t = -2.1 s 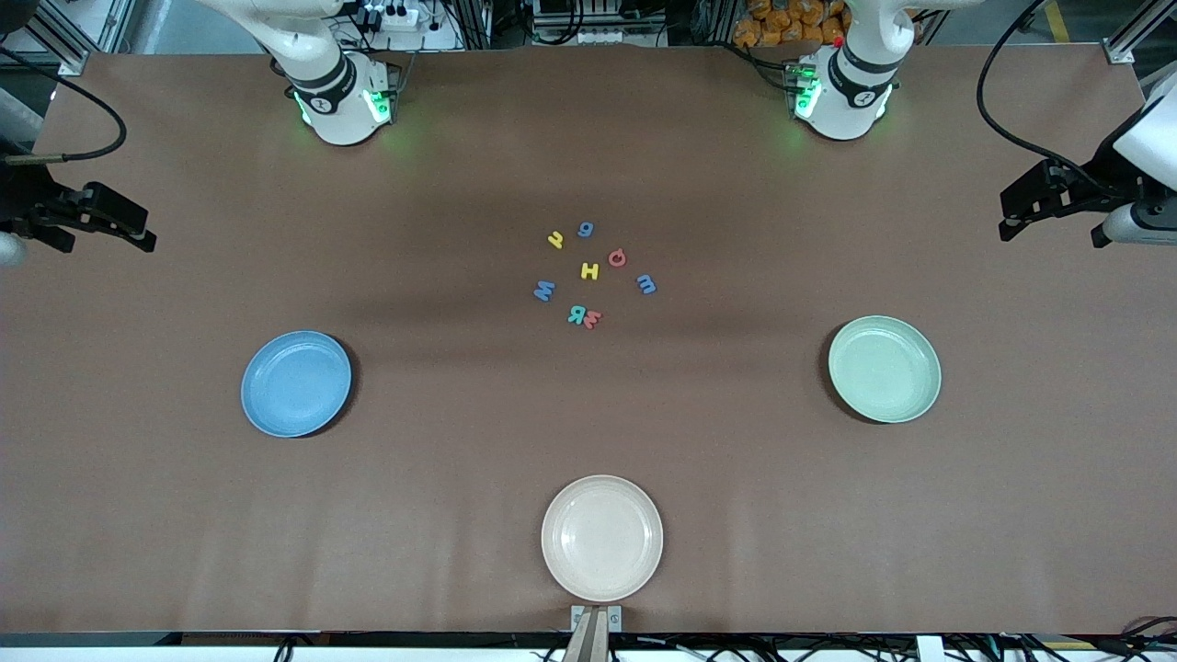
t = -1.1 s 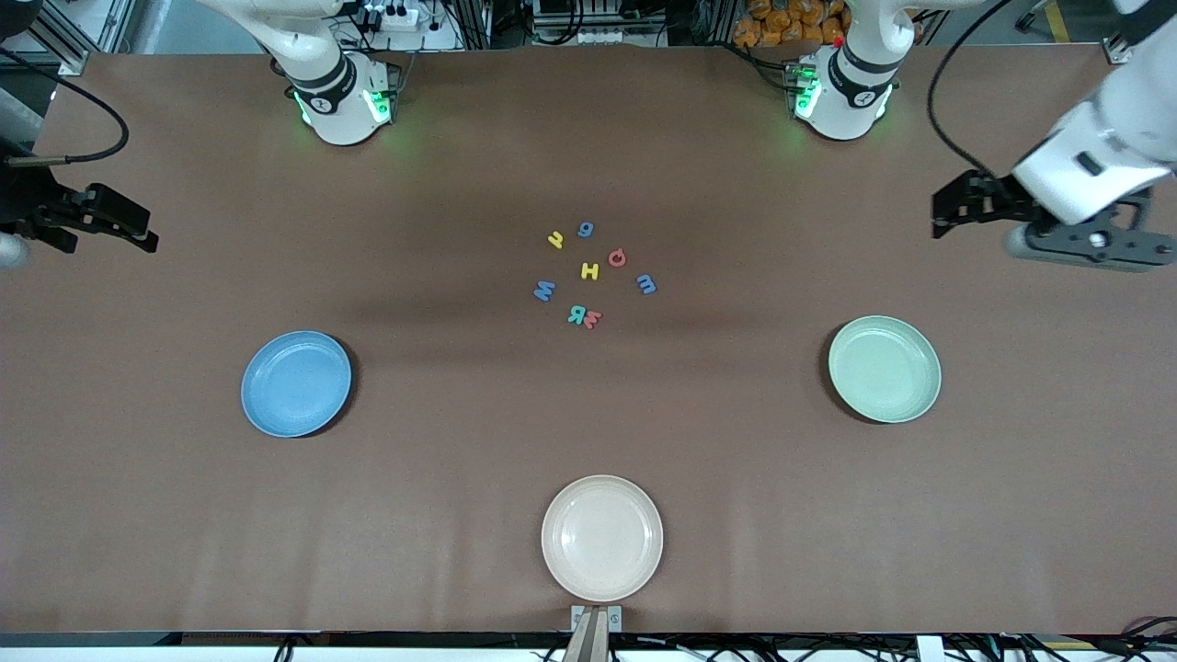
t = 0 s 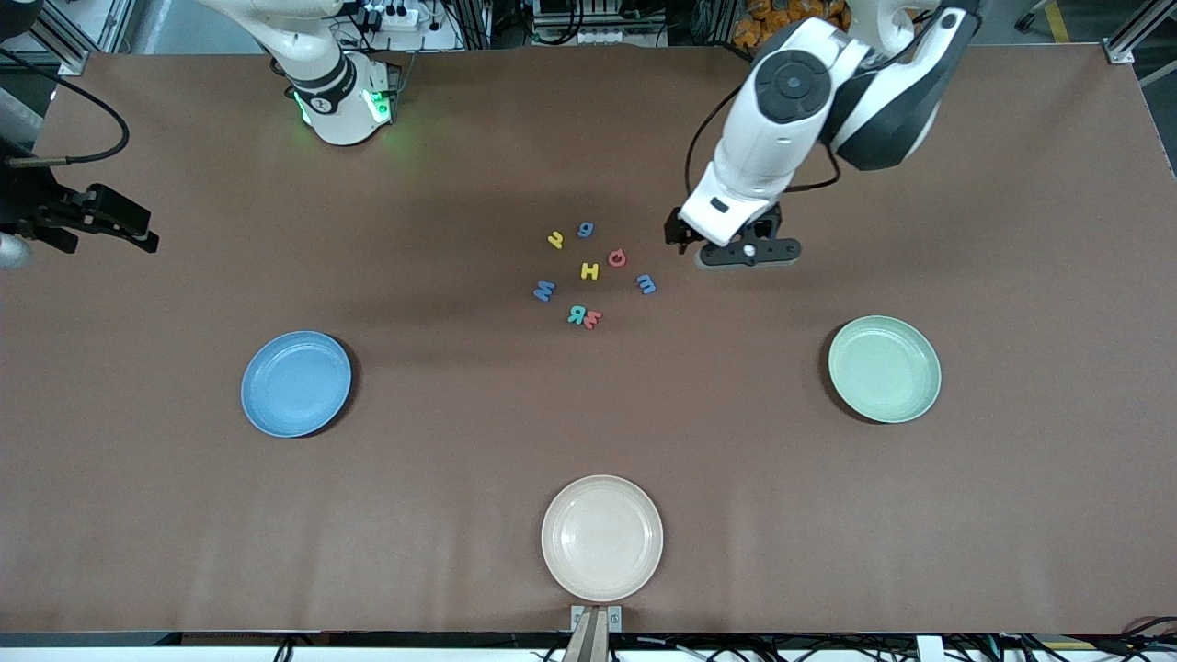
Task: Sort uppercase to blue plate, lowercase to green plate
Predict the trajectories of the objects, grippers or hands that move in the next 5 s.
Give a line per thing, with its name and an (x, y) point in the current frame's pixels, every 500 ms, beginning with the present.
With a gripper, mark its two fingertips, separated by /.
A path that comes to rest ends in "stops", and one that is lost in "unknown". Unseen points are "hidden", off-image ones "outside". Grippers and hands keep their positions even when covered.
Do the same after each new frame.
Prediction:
robot's left gripper: (682, 249)/(739, 245) (641, 266)/(694, 259) (619, 276)/(668, 267) (632, 289)/(674, 269) (626, 292)/(663, 273) (634, 290)/(668, 274) (633, 290)/(664, 275) (633, 288)/(652, 279) (641, 297)/(652, 291) (693, 335)/(707, 331) (784, 357)/(800, 356)
robot's right gripper: (81, 248)/(155, 247) (83, 248)/(157, 247) (90, 250)/(162, 249) (99, 252)/(170, 251) (103, 256)/(174, 255) (109, 256)/(179, 255) (113, 257)/(182, 255) (116, 259)/(185, 257) (117, 259)/(186, 257) (118, 259)/(187, 257) (130, 260)/(199, 257)

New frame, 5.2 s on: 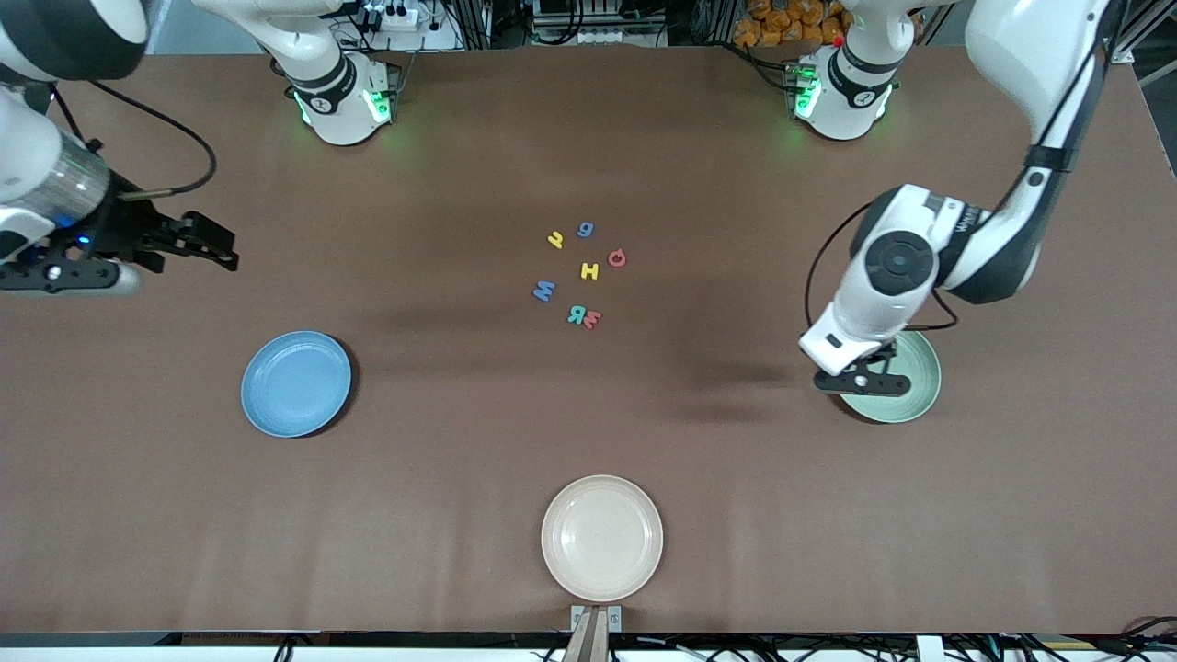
robot's left gripper: (826, 363)/(842, 364) (895, 365)/(911, 368) (876, 364)/(906, 369) (883, 375)/(940, 382) (895, 359)/(957, 363) (900, 326)/(969, 331) (896, 277)/(971, 283) (903, 266)/(978, 272) (895, 265)/(970, 271) stops
robot's right gripper: (166, 267)/(234, 265) (182, 274)/(248, 274) (197, 277)/(261, 276) (291, 302)/(347, 298) (419, 276)/(475, 279) (508, 270)/(558, 278) (521, 276)/(567, 288) (521, 279)/(563, 297) (521, 281)/(561, 298) (523, 282)/(561, 299) (538, 290)/(553, 296)

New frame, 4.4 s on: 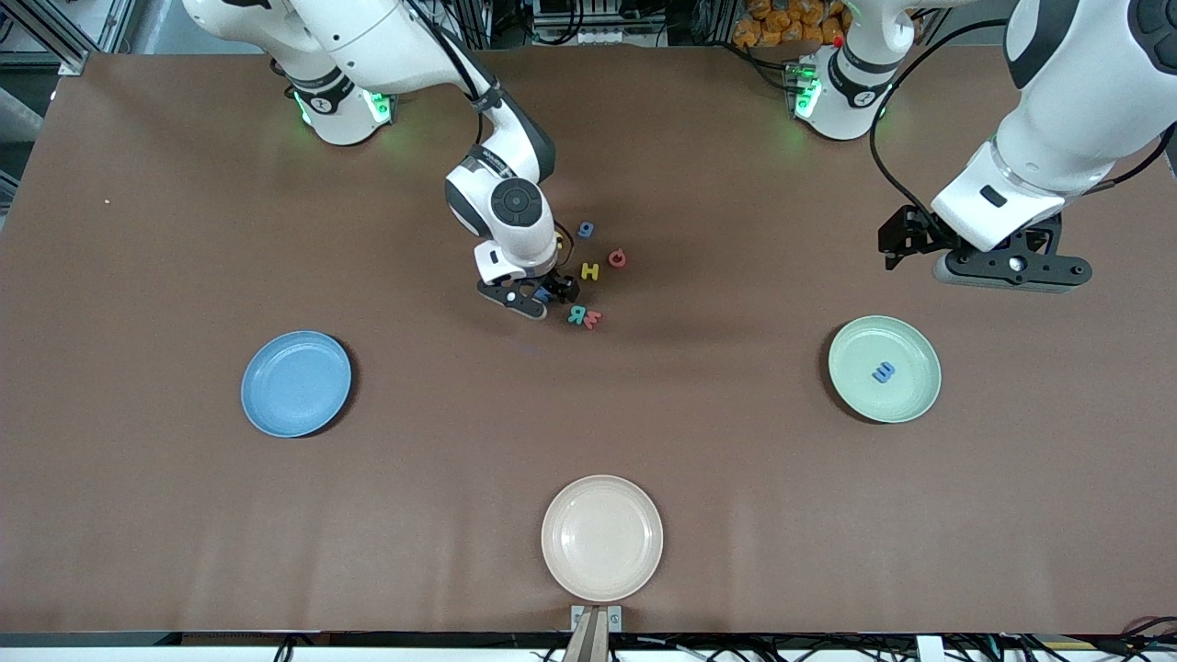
blue letter W: (544, 291) (544, 291) (537, 295) (488, 322) (409, 354) (325, 379) (298, 391) stops
robot's left gripper: (891, 265)/(965, 271) (889, 265)/(963, 272) (884, 265)/(958, 272) (808, 246)/(877, 255) (674, 226)/(737, 229) (600, 222)/(655, 217) (566, 225)/(615, 211) (552, 230)/(595, 210) (539, 244)/(579, 222) (531, 246)/(569, 223) (535, 246)/(567, 227)
robot's right gripper: (521, 281)/(561, 298) (537, 289)/(554, 296) (536, 292)/(551, 298) (486, 313)/(503, 319) (400, 352)/(418, 356) (306, 387)/(325, 386) (274, 396)/(294, 393) (257, 386)/(299, 381) (271, 388)/(321, 380) stops

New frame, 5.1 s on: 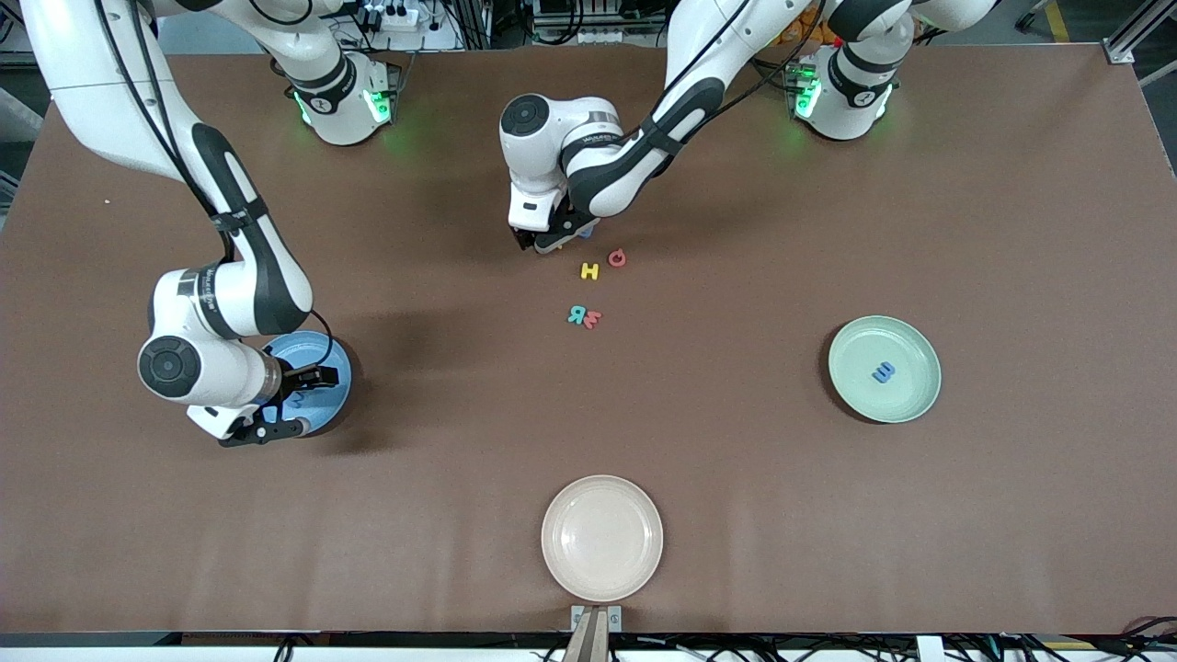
robot's left gripper: (536, 247)/(567, 228) (538, 246)/(566, 229) (542, 247)/(567, 230) (544, 245)/(564, 232) (547, 245)/(557, 238) (568, 284)/(581, 278) (700, 335)/(716, 331) (838, 359)/(855, 361) (869, 357)/(884, 360) (867, 356)/(887, 361) (867, 362)/(919, 375)
robot's right gripper: (279, 390)/(329, 382) (280, 391)/(330, 383) (280, 391)/(330, 383) (280, 392)/(330, 384) (279, 393)/(328, 385) (281, 393)/(330, 385) (297, 389)/(346, 384) (370, 377)/(418, 376) (464, 339)/(513, 343) (538, 282)/(585, 292) (589, 238)/(633, 254)

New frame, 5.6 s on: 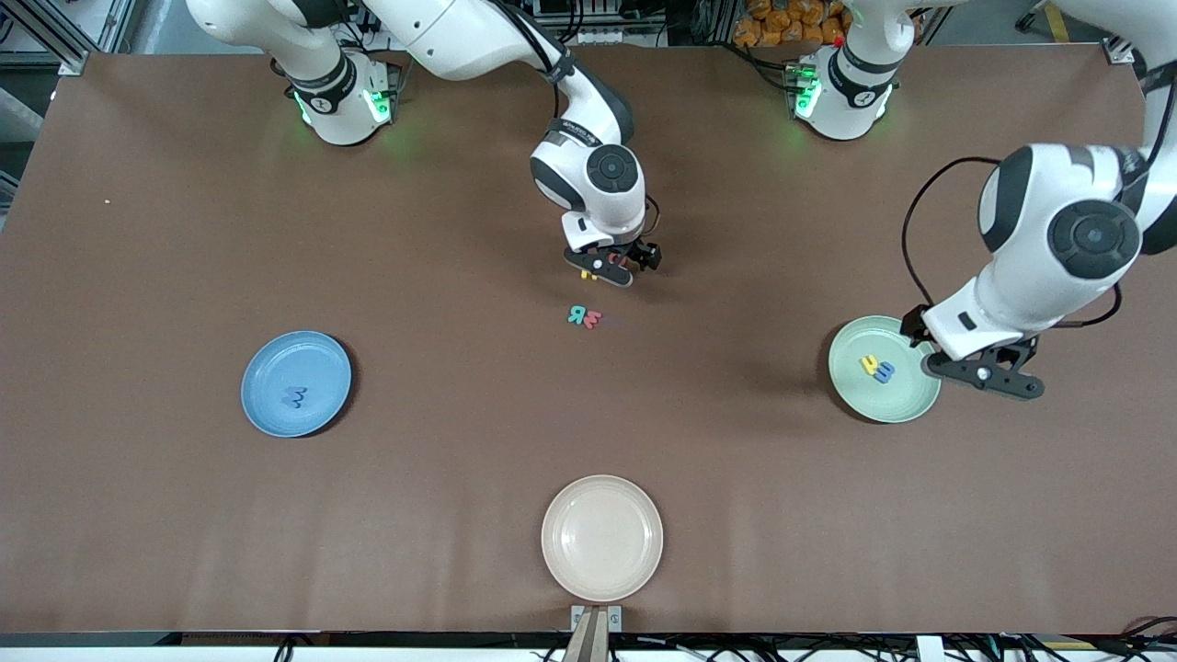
red letter Q: (616, 257) (616, 257) (616, 258) (620, 259) (619, 265) (584, 290) (499, 330) (398, 363) (334, 375) (316, 386) (311, 404)
robot's left gripper: (915, 343)/(980, 360) (918, 316)/(987, 333) (910, 294)/(983, 313) (900, 290)/(971, 310) (891, 288)/(961, 309) (840, 289)/(907, 299) (758, 302)/(819, 293) (663, 309)/(714, 287) (617, 334)/(657, 303) (597, 353)/(630, 318) (583, 347)/(610, 311)
robot's right gripper: (602, 248)/(641, 266) (601, 251)/(641, 268) (602, 251)/(641, 268) (617, 256)/(636, 265) (619, 257)/(634, 264) (582, 287)/(599, 295) (480, 323)/(500, 329) (375, 361)/(395, 364) (324, 371)/(344, 371) (302, 379)/(321, 377) (279, 384)/(321, 380)

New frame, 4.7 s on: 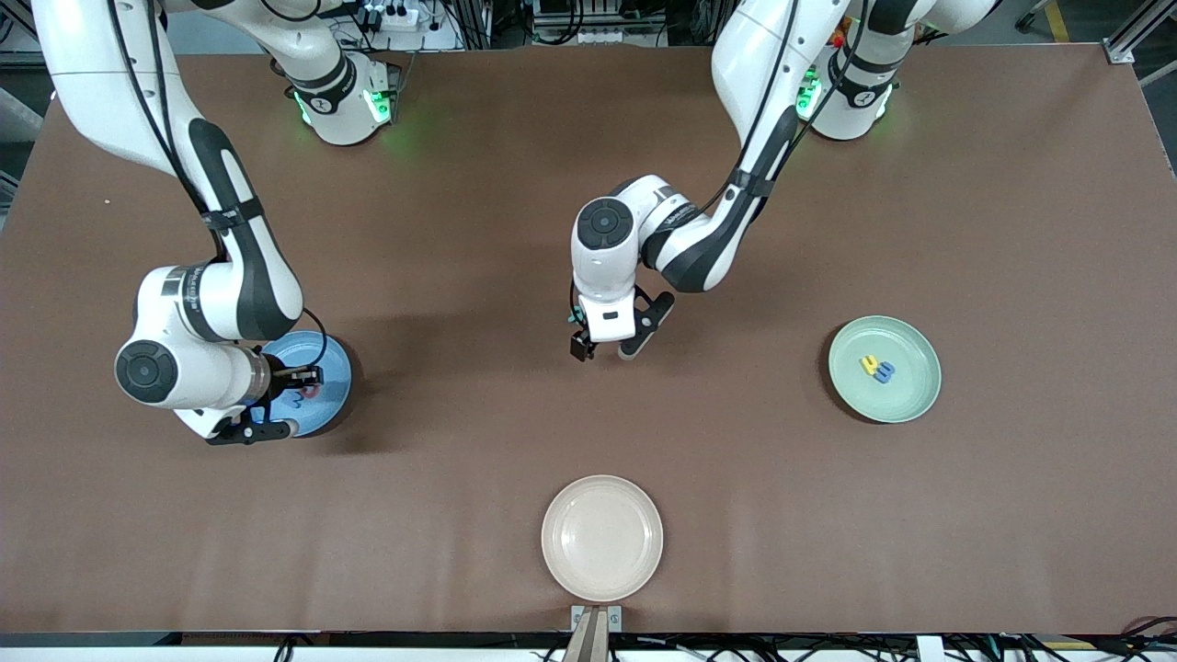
robot's left gripper: (588, 354)/(617, 318) (578, 341)/(604, 305) (578, 338)/(602, 306) (576, 333)/(599, 303) (578, 331)/(599, 304) (580, 330)/(601, 304) (582, 330)/(600, 308) (585, 327)/(597, 313) (598, 334)/(610, 320) (668, 352)/(686, 339) (783, 367)/(806, 362)
robot's right gripper: (292, 382)/(316, 380) (275, 384)/(324, 379) (277, 384)/(326, 379) (277, 384)/(327, 379) (278, 384)/(328, 378) (278, 384)/(328, 378) (279, 384)/(328, 378) (282, 384)/(331, 378) (284, 384)/(333, 378) (321, 376)/(371, 372) (380, 357)/(429, 360)

